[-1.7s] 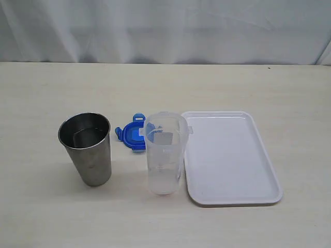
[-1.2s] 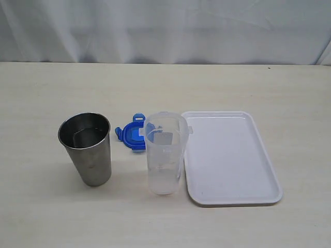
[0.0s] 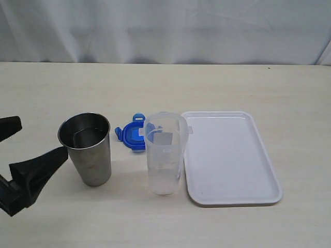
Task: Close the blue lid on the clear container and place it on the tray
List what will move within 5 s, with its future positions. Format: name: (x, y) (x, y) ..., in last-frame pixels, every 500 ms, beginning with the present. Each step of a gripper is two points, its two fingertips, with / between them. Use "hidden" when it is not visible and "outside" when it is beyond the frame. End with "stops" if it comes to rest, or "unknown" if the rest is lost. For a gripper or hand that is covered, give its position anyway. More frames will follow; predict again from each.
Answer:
robot's left gripper: (21, 121)/(65, 150) (27, 139)/(69, 173) (18, 125)/(64, 158) (22, 117)/(67, 145) (49, 133)/(86, 166) (67, 144)/(99, 172) (83, 137)/(110, 164) (86, 136)/(113, 162) (90, 132)/(115, 159) stops

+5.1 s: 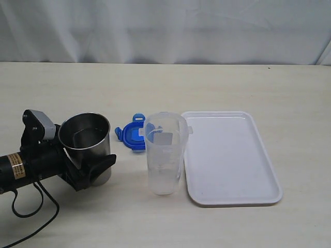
steel cup: (87, 148) (87, 145) (85, 142) (92, 97) (113, 64) (147, 57) (157, 62) (163, 68) (165, 71) (164, 76) (164, 78)
robot's left gripper: (90, 132)/(115, 158) (93, 135)/(112, 155) (91, 130)/(110, 151) (97, 92)/(117, 110) (124, 55)/(143, 73) (154, 45)/(172, 69) (162, 56)/(175, 88) (170, 58)/(177, 96) (172, 59)/(176, 99) (172, 58)/(173, 99) (170, 58)/(169, 99)

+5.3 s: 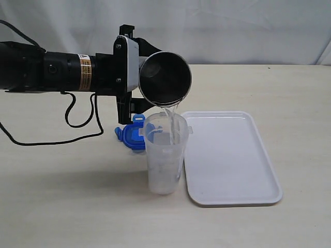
steel cup: (164, 79) (163, 79) (162, 74) (143, 60) (103, 42) (87, 46) (90, 55) (94, 57) (97, 59) (99, 60) (101, 60)
robot's left gripper: (170, 56)/(169, 97) (169, 56)/(167, 96) (168, 56)/(169, 96) (162, 58)/(172, 93) (103, 38)/(126, 47) (81, 40)/(102, 44) (84, 49)/(104, 54) (93, 54)/(114, 59) (94, 55)/(115, 59) (97, 56)/(117, 61) (100, 57)/(120, 63)

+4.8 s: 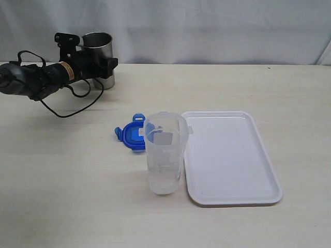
robot's left gripper: (98, 57)/(118, 61) (103, 58)/(127, 66) (104, 59)/(128, 68) (104, 59)/(128, 68) (100, 60)/(125, 70) (75, 67)/(100, 76) (59, 72)/(85, 80) (12, 49)/(51, 60) outside outside/(39, 105) (15, 115)/(54, 110)

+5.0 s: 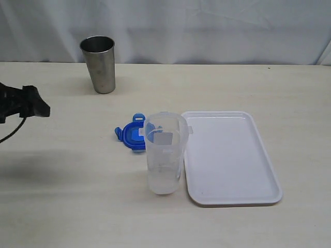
blue lid: (138, 134) (138, 134) (138, 134) (138, 134) (139, 134) (132, 121) (124, 108) (125, 96) (142, 88) (160, 79) (179, 84)
robot's left gripper: (10, 115)/(50, 110) (82, 123)/(110, 124) (105, 134)/(121, 134) (110, 132)/(125, 129) (119, 131)/(129, 130) (126, 135)/(127, 135) (121, 109)/(122, 110) (98, 55)/(99, 56) (134, 45)/(135, 46) (164, 49)/(164, 51) (179, 61)/(179, 63)

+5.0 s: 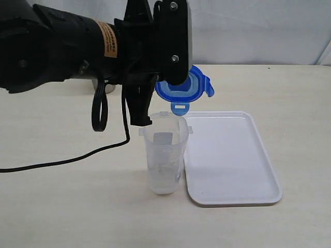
blue lid: (181, 86) (181, 89) (188, 63) (145, 66) hidden hidden hidden hidden hidden hidden hidden
robot's left gripper: (181, 62)/(181, 64) (183, 66)/(183, 68) (185, 41)/(185, 43) (147, 38)/(147, 40) (133, 33)/(133, 35) (157, 69)/(157, 71) (165, 74)/(165, 76) (167, 79)/(167, 81) (163, 76)/(163, 78) (187, 56)/(187, 59) (180, 73)/(180, 75)

